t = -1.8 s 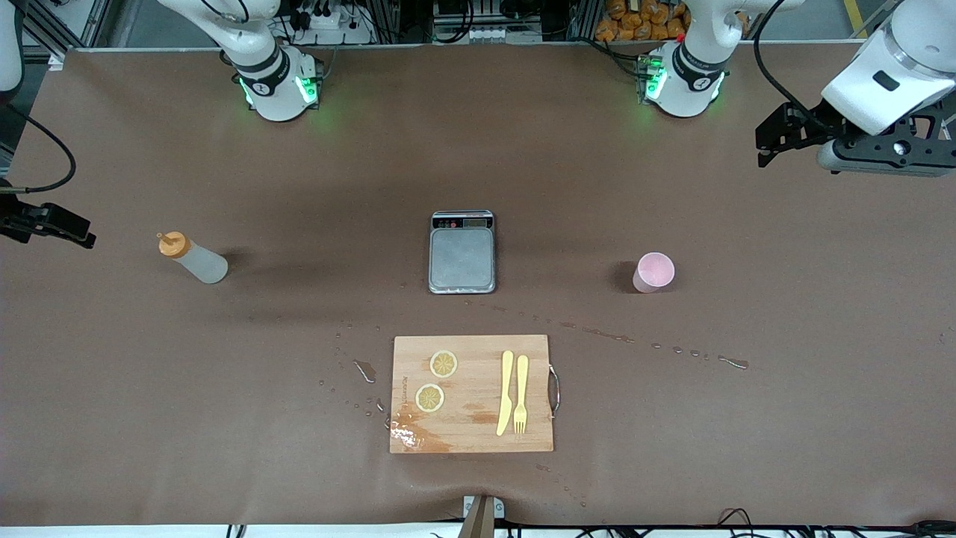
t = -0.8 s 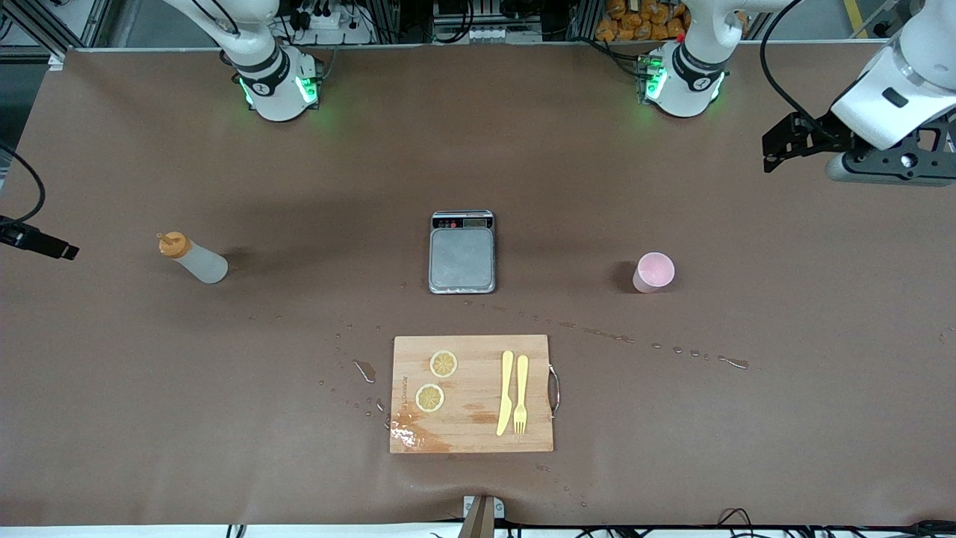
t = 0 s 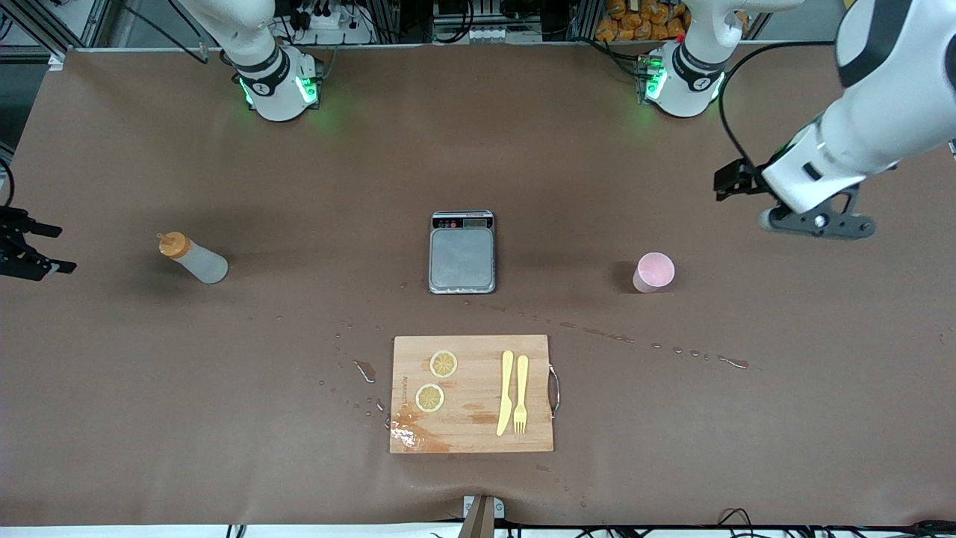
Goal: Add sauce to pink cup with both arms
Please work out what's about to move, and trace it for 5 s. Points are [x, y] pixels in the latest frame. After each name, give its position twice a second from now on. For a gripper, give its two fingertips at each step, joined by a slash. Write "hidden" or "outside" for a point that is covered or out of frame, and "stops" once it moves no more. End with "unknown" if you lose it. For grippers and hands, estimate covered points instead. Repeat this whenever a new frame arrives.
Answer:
pink cup: [653, 272] [653, 272] [653, 272] [653, 272] [653, 272] [653, 272] [653, 272] [653, 272] [654, 277] [648, 282] [600, 273]
robot's left gripper: [721, 196]/[777, 202] [676, 242]/[725, 249] [653, 269]/[697, 275] [650, 276]/[693, 282] [654, 276]/[696, 281] [659, 274]/[700, 277] [654, 273]/[694, 276] [655, 272]/[682, 275] [666, 276]/[668, 276] [669, 288]/[671, 288] [619, 275]/[622, 275]
robot's right gripper: [60, 234]/[73, 267] [104, 245]/[101, 280] [129, 243]/[121, 283] [154, 239]/[150, 279] [169, 238]/[167, 276] [184, 238]/[181, 274] [193, 239]/[193, 275] [202, 246]/[203, 268] [202, 251]/[202, 266] [203, 259]/[204, 275] [203, 263]/[206, 281]

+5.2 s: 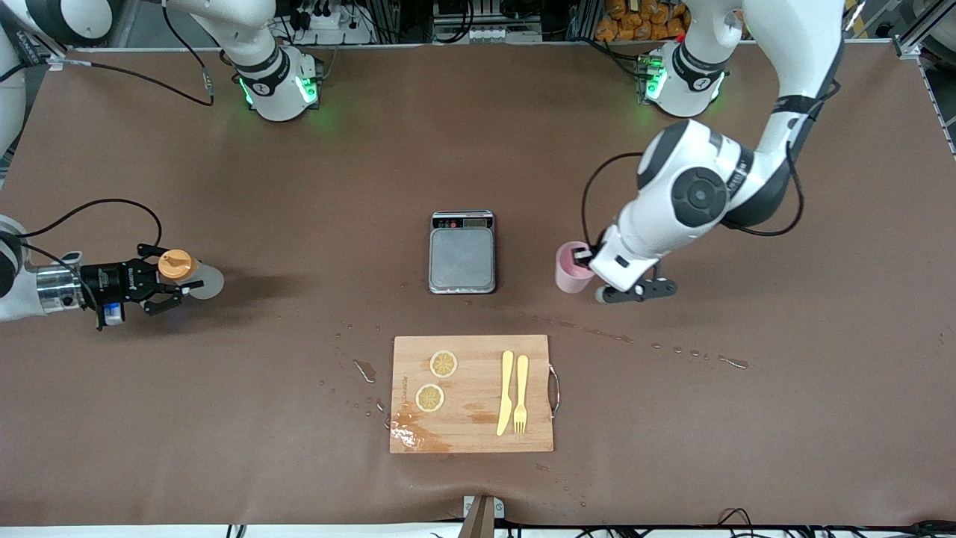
sauce bottle with orange cap: [193, 275] [195, 276] [207, 280] [223, 286] [240, 287] [275, 282] [331, 270] [376, 254] [382, 244] [387, 239] [392, 235]
pink cup: [574, 266] [501, 249] [459, 240] hidden hidden [451, 242] stops
robot's left gripper: [589, 265]/[591, 265] [508, 240]/[510, 240] [472, 239]/[474, 239] [468, 239]/[470, 239] [451, 244]/[476, 239] [454, 243]/[496, 237] [539, 260]/[585, 255] [654, 284]/[702, 282] [685, 278]/[734, 278] [700, 229]/[757, 233] [730, 204]/[789, 215]
robot's right gripper: [201, 264]/[204, 282] [204, 266]/[207, 285] [213, 269]/[215, 289] [237, 275]/[239, 295] [250, 279]/[252, 300] [279, 274]/[280, 292] [335, 261]/[334, 279] [367, 244]/[365, 261] [364, 235]/[362, 252] [366, 229]/[365, 245] [375, 228]/[374, 244]

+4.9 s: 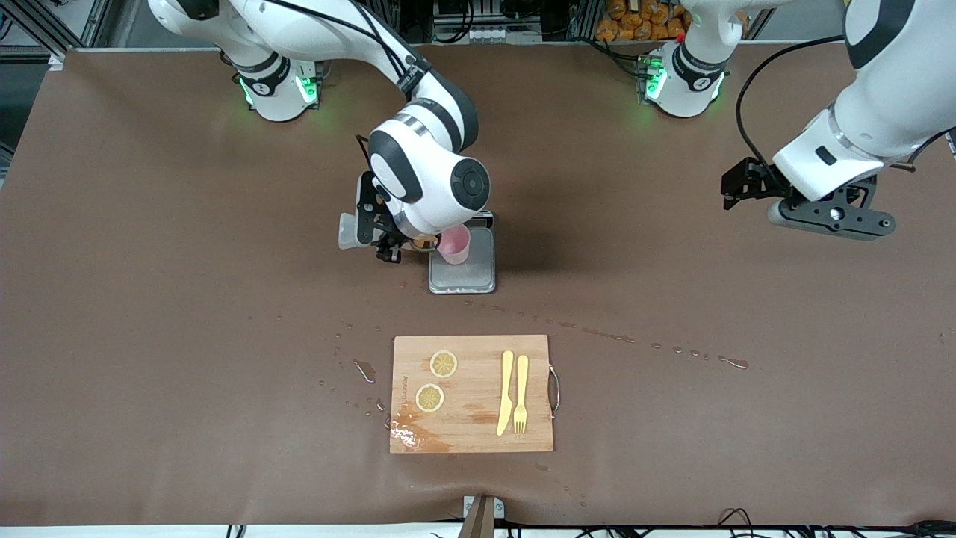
sauce bottle with orange cap: [391, 235] [393, 235] [395, 235] [392, 238] [366, 249] [336, 258] [289, 265] [220, 269] [187, 268] stops
robot's left gripper: [727, 206]/[786, 217] [735, 189]/[796, 197] [748, 184]/[811, 190] [758, 175]/[821, 182] stops
robot's right gripper: [375, 227]/[374, 244] [380, 221]/[380, 237] [381, 223]/[381, 239] [375, 229]/[374, 246] [368, 234]/[367, 252] [328, 246]/[329, 265] [293, 258]/[295, 277] [218, 263]/[221, 281] [192, 263]/[194, 280] [190, 254]/[192, 269] [202, 250]/[203, 265]

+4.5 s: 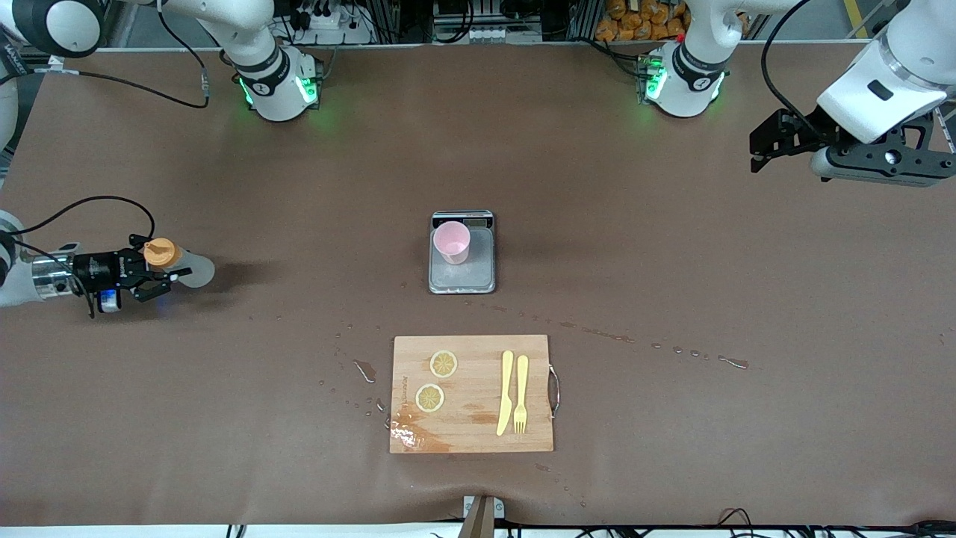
robot's right gripper: [190, 254]/[191, 270] [201, 250]/[203, 265] [206, 252]/[207, 267] [198, 247]/[200, 279] [159, 253]/[161, 289] [123, 256]/[130, 292] [127, 260]/[145, 294] [148, 252]/[181, 281] [133, 241]/[179, 260] [44, 229]/[108, 232] [8, 233]/[79, 232]

